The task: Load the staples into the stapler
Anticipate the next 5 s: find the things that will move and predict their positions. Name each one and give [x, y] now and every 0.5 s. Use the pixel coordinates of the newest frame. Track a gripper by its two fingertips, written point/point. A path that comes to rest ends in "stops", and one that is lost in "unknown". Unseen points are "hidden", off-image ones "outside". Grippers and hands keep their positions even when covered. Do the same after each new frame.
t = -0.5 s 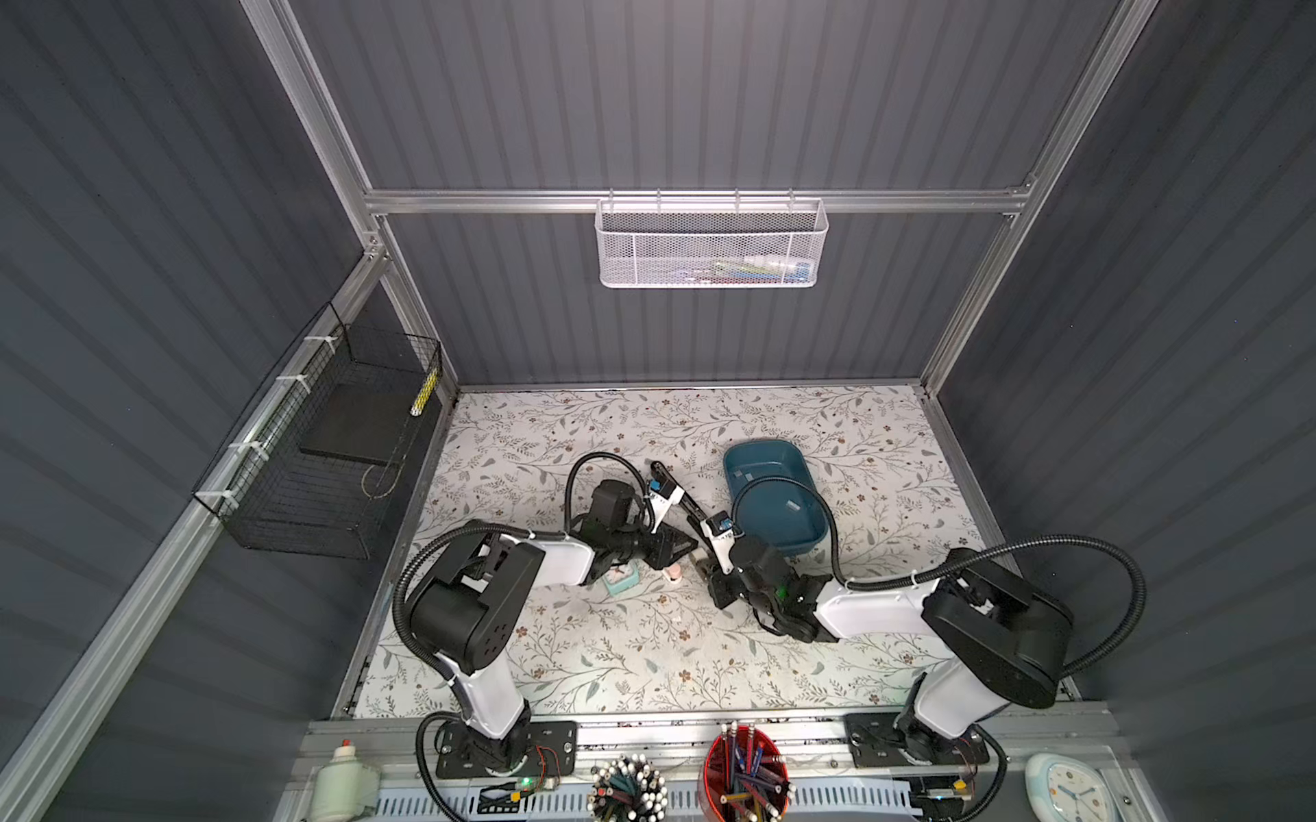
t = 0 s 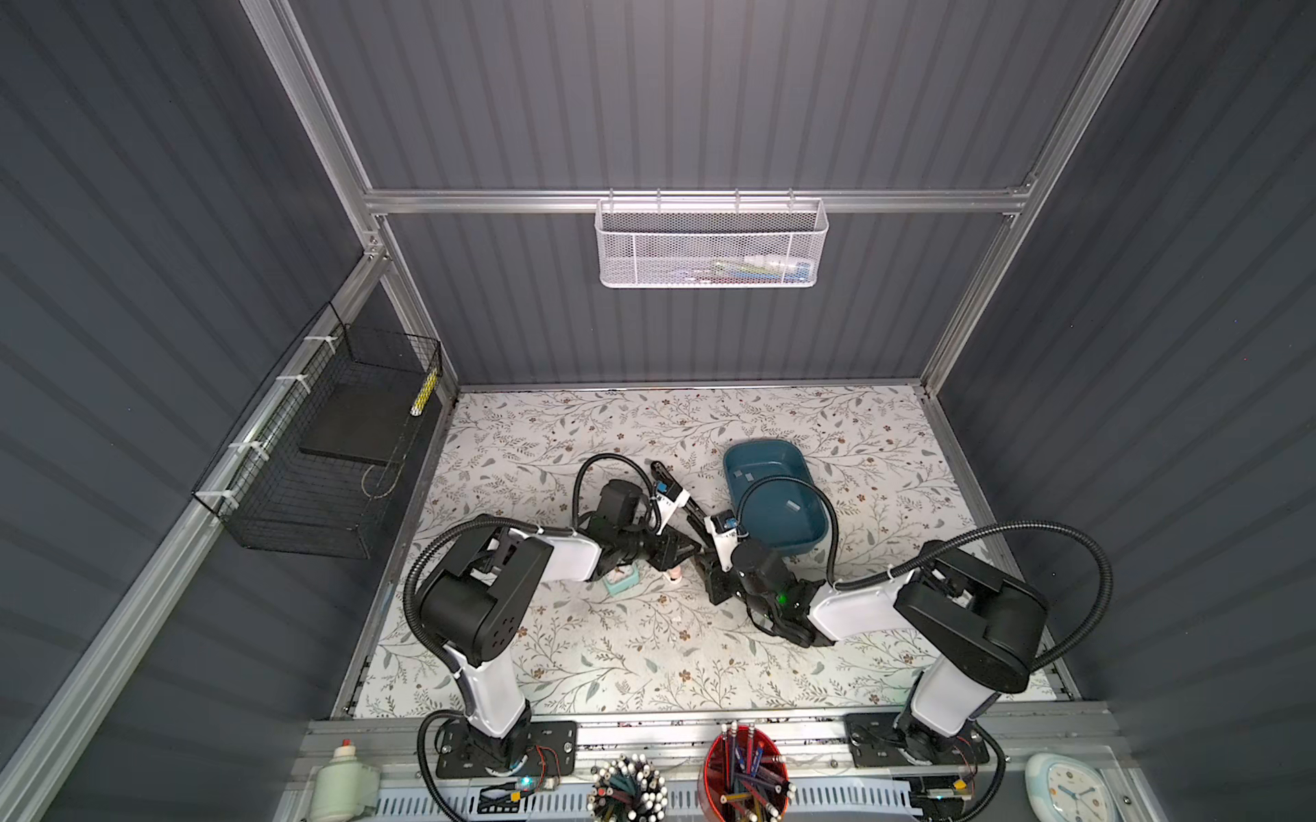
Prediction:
robot's left gripper: [692, 543]/[701, 549] [690, 542]/[700, 548] [687, 519]/[701, 528] [680, 510]/[697, 519] [674, 507]/[692, 514] [647, 498]/[672, 499] [658, 501]/[683, 497] [677, 485]/[698, 478] [677, 466]/[690, 461] [686, 455]/[698, 454] [702, 478]/[714, 486]
robot's right gripper: [695, 560]/[704, 555] [694, 557]/[703, 553] [703, 538]/[720, 530] [722, 561]/[745, 551] [718, 563]/[737, 555] [713, 556]/[723, 552] stops

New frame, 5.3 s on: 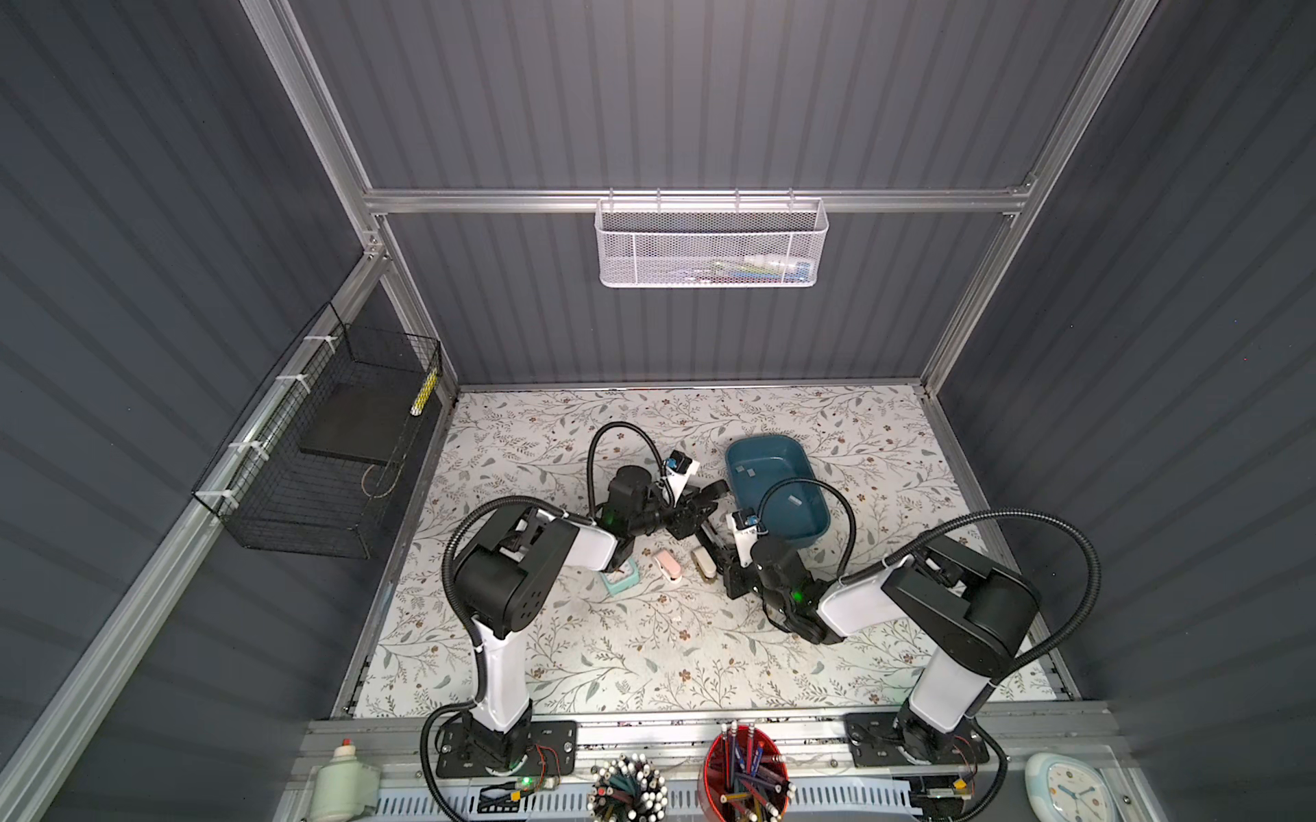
robot's left gripper: [701, 492]/[718, 506] [699, 499]/[720, 523] [693, 505]/[719, 536] [697, 498]/[723, 533] [689, 488]/[718, 516] [697, 495]/[718, 512] [703, 506]/[722, 524] [704, 504]/[724, 521] [662, 455]/[701, 473] [506, 485]/[559, 480] [505, 496]/[555, 493]
robot's right gripper: [716, 554]/[723, 551] [717, 554]/[724, 551] [716, 556]/[726, 552] [714, 559]/[732, 551] [720, 545]/[741, 536] [716, 541]/[727, 536] [710, 539]/[720, 535] [709, 540]/[721, 535] [728, 488]/[775, 478] [897, 498]/[950, 518] [859, 501]/[909, 509]

